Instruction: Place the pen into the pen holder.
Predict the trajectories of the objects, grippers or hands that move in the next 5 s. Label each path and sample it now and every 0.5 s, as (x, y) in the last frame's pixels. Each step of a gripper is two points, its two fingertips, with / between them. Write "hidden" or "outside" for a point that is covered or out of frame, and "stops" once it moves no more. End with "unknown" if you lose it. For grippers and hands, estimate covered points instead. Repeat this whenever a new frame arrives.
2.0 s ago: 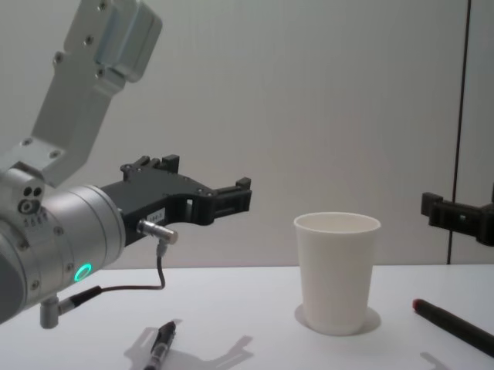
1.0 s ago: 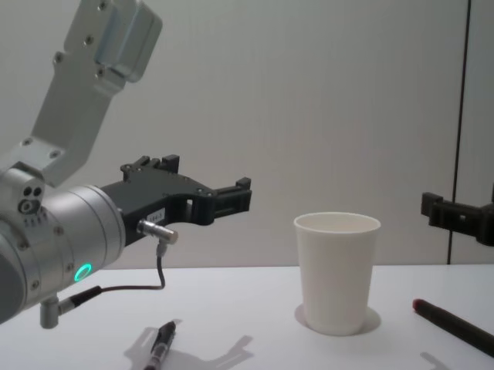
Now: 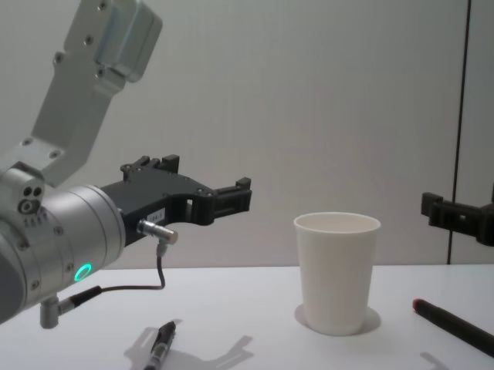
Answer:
right black gripper: (427, 203)/(492, 193) (433, 214)/(492, 203) (449, 240)/(492, 226) (449, 251)/(492, 235) (434, 247)/(488, 233) (418, 271)/(465, 254) (415, 286)/(460, 270) (412, 301)/(456, 285) (410, 314)/(451, 298) (412, 318)/(450, 302) (421, 317)/(443, 308)

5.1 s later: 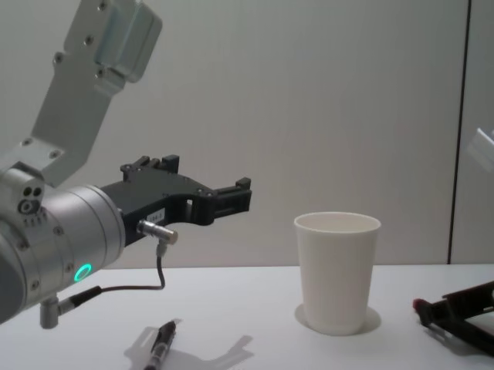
black marker with red ends: (465, 331) (466, 330) (467, 329) (469, 315) (474, 271) (478, 210) (465, 142) (424, 88) (380, 98) (336, 108) (328, 136)
right black gripper: (424, 316)/(442, 309) (427, 316)/(440, 310) (430, 314)/(439, 308) (433, 299)/(442, 295) (441, 254)/(450, 250) (445, 189)/(457, 185) (435, 114)/(451, 109) (396, 52)/(414, 47) (352, 61)/(370, 57) (308, 71)/(326, 67) (300, 100)/(318, 96)

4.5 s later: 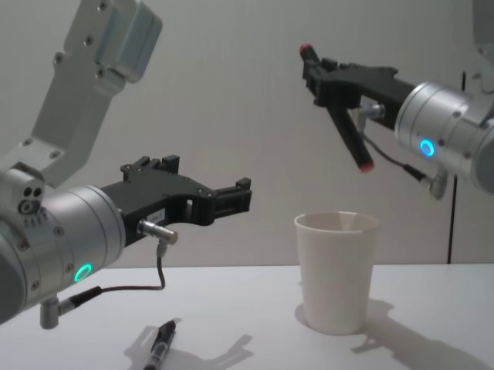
black marker with red ends: (336, 108) (328, 136) (325, 162) (328, 187) (327, 210) (323, 239) (323, 246) stops
right black gripper: (308, 71)/(326, 67) (300, 100)/(318, 96) (297, 127)/(314, 123) (301, 151)/(318, 147) (299, 168)/(320, 163) (295, 176)/(327, 168) (285, 180)/(339, 169) (308, 137)/(369, 125) (352, 118)/(413, 106) (369, 145)/(428, 132) (385, 172)/(443, 159)

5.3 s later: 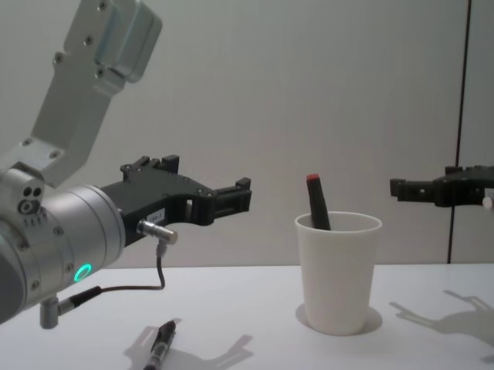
left black gripper: (172, 164)/(245, 190) (172, 164)/(245, 190) (172, 164)/(244, 190) (171, 165)/(244, 190) (167, 177)/(238, 198) (168, 195)/(236, 212) (159, 212)/(229, 229) (143, 257)/(217, 274) (132, 305)/(209, 321) (120, 342)/(200, 358) (109, 355)/(190, 368)

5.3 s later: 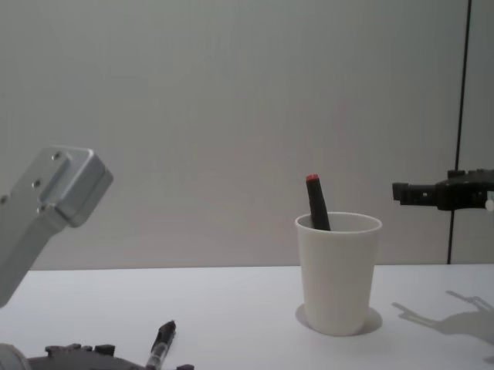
black and clear click pen: (155, 360) (155, 360) (158, 361) (161, 361) (163, 362) (163, 362) (169, 364) stops
left black gripper: (107, 355)/(186, 368) (106, 356)/(184, 368) (117, 359)/(173, 368) (128, 362)/(162, 368) (137, 365)/(152, 368) (137, 364)/(150, 368) (133, 365)/(153, 368) (119, 360)/(173, 368) (108, 357)/(182, 368) (112, 359)/(180, 368) (119, 363)/(176, 368)

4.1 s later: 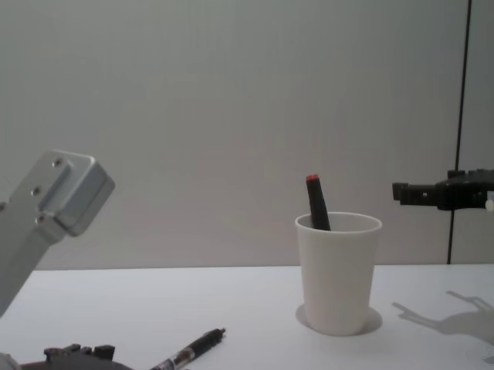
black and clear click pen: (171, 364) (171, 364) (171, 364) (171, 364) (169, 364) (165, 361) (157, 335) (151, 259) (164, 174) (192, 99) (199, 89)
left black gripper: (106, 356)/(184, 368) (113, 360)/(180, 368) (120, 363)/(175, 368) (127, 367)/(171, 368) (135, 368)/(160, 368) (137, 367)/(154, 368) (130, 344)/(148, 349) (125, 267)/(143, 273) (136, 185)/(154, 192) (161, 113)/(181, 120) (166, 104)/(186, 111)
right black gripper: (398, 192)/(454, 178) (398, 192)/(454, 178) (398, 192)/(454, 178) (398, 192)/(454, 178) (398, 192)/(454, 178) (398, 192)/(454, 178) (398, 192)/(454, 178) (398, 192)/(454, 178) (392, 177)/(448, 166) (380, 123)/(431, 123) (350, 83)/(387, 104)

